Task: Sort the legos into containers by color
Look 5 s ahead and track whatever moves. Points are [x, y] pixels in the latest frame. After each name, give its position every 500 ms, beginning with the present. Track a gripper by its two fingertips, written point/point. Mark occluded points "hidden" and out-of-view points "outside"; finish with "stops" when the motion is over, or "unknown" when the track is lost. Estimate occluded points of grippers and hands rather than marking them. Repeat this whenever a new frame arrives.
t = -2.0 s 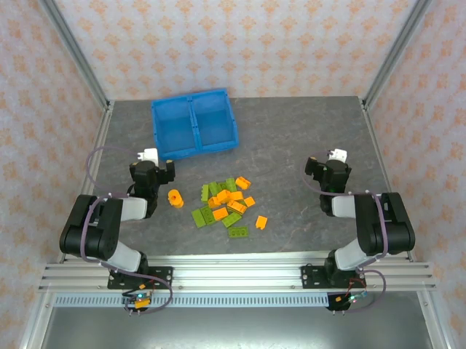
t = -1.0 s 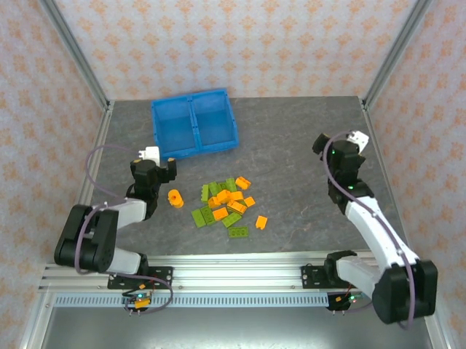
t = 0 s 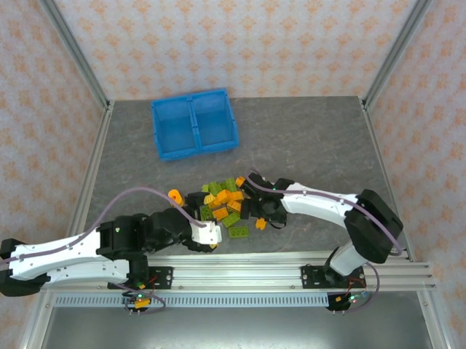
small orange square brick: [261, 222] hidden hidden hidden hidden hidden [215, 138] stops
robot's left gripper: [215, 200]/[219, 232] [197, 203]/[202, 233] [191, 195]/[199, 224] [186, 186]/[199, 213] [185, 185]/[198, 211] [184, 184]/[197, 210] [186, 185]/[199, 212] [188, 186]/[200, 212] [190, 187]/[201, 214] [196, 195]/[204, 224] [182, 181]/[196, 207]
robot's right gripper: [248, 214]/[274, 216] [263, 221]/[274, 224] [251, 176]/[259, 177] [209, 122]/[217, 122] [213, 134]/[221, 134] [212, 129]/[224, 129] [245, 168]/[263, 168] [239, 186]/[256, 186] [244, 185]/[255, 185] [246, 182]/[254, 183] [209, 145]/[218, 145]

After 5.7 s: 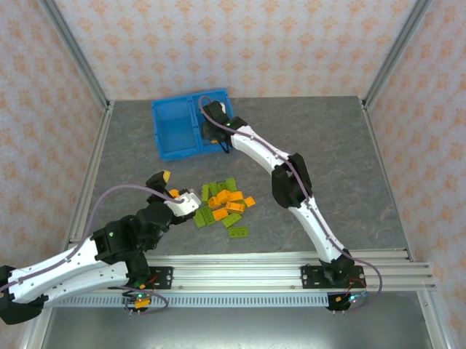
flat green brick: [205, 193] [205, 193] [205, 193] hidden hidden hidden hidden hidden [177, 129] hidden [177, 129]
robot's left gripper: [170, 174]/[190, 197] [164, 167]/[188, 186] [166, 163]/[195, 173] [190, 192]/[210, 194] [202, 193]/[208, 193] [184, 148]/[190, 148] [170, 116]/[175, 115] [170, 123]/[180, 122] [173, 118]/[185, 116] [184, 202]/[195, 199] [184, 221]/[195, 217]
robot's right gripper: [207, 131]/[218, 130] [213, 128]/[226, 128] [248, 181]/[268, 176] [247, 206]/[266, 201] [249, 205]/[269, 202] [248, 202]/[268, 199] [248, 201]/[268, 198] [249, 201]/[268, 198] [250, 198]/[271, 196] [250, 193]/[272, 193] [247, 199]/[267, 197]

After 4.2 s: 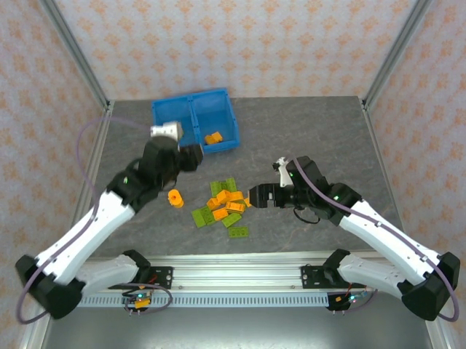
flat green brick: [199, 218] [199, 218] [199, 218] hidden hidden hidden hidden hidden [173, 121] stops
robot's left gripper: [185, 148]/[197, 147] [181, 217]/[192, 213] [188, 221]/[198, 218] [191, 221]/[195, 220] [185, 219]/[185, 219] [177, 163]/[177, 163] [173, 117]/[173, 117] [172, 117]/[179, 116] [181, 137]/[190, 135] [194, 210]/[211, 207] [195, 211]/[211, 206]
robot's right gripper: [251, 196]/[272, 194] [249, 193]/[271, 193] [248, 205]/[268, 202] [248, 206]/[268, 203] [245, 212]/[265, 208] [245, 210]/[265, 205] [246, 208]/[266, 203] [246, 207]/[267, 202] [249, 200]/[271, 197] stops

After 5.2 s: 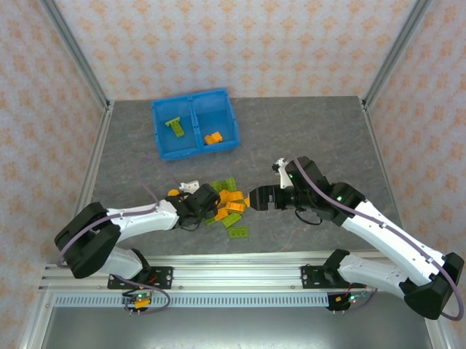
flat green brick: [208, 215] [199, 220] [175, 161] hidden [176, 142] hidden [175, 150] stops
rounded orange piece with hole: [175, 198] [175, 198] [175, 198] [175, 198] [175, 198] [175, 198] [175, 198] [175, 198] [186, 189] [194, 182] hidden
robot's left gripper: [196, 211]/[211, 206] [195, 213]/[203, 211] [166, 155]/[174, 152] [167, 112]/[174, 110] [164, 120]/[175, 117] [161, 118]/[175, 114] [146, 167]/[166, 179] [134, 188]/[162, 202] [136, 191]/[164, 205] [153, 170]/[181, 186] [157, 158]/[186, 171]
robot's right gripper: [251, 198]/[274, 195] [251, 198]/[274, 195] [245, 200]/[266, 198] [245, 200]/[266, 197] [244, 200]/[265, 198] [239, 199]/[261, 196] [190, 203]/[212, 197] [166, 203]/[187, 196] [174, 199]/[183, 196] [196, 155]/[205, 154] [209, 115]/[217, 114]

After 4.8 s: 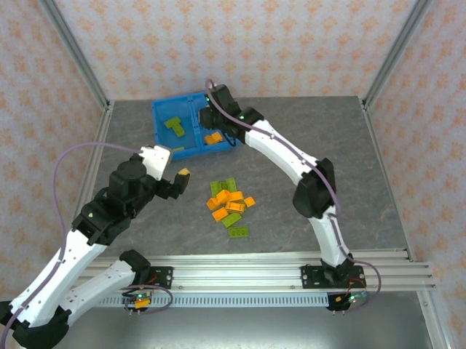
robot's left gripper: [154, 155]/[184, 169] [158, 158]/[187, 173] [161, 158]/[189, 174] [166, 161]/[192, 181] [181, 168]/[201, 193] [182, 169]/[201, 194] [182, 169]/[201, 194] [181, 168]/[201, 193] [175, 166]/[197, 190] [149, 159]/[178, 174] [148, 159]/[177, 173]
robot's right gripper: [205, 116]/[214, 116] [214, 130]/[222, 130] [208, 121]/[222, 121] [227, 120]/[244, 119] [235, 197]/[255, 195] [224, 205]/[248, 208] [225, 207]/[245, 209] [231, 203]/[246, 204] [223, 159]/[239, 159] [208, 113]/[222, 114] [202, 116]/[217, 116]

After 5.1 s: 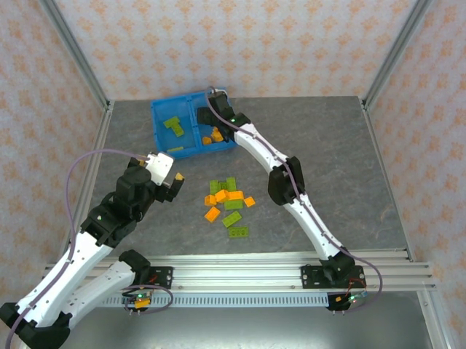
robot's left gripper: [147, 159]/[176, 173] [149, 159]/[178, 173] [183, 166]/[207, 181] [214, 211]/[238, 221] [236, 222]/[249, 240] [236, 230]/[241, 241] [238, 214]/[243, 220] [189, 133]/[197, 134] [172, 126]/[179, 124] [164, 128]/[178, 123] [189, 142]/[205, 143]
robot's right gripper: [201, 114]/[218, 114] [204, 94]/[227, 93] [269, 164]/[294, 160] [282, 221]/[304, 225] [286, 214]/[309, 222] [292, 208]/[315, 219] [279, 213]/[301, 221] [269, 199]/[291, 206] [273, 195]/[295, 203] [273, 193]/[295, 201] [272, 187]/[295, 196]

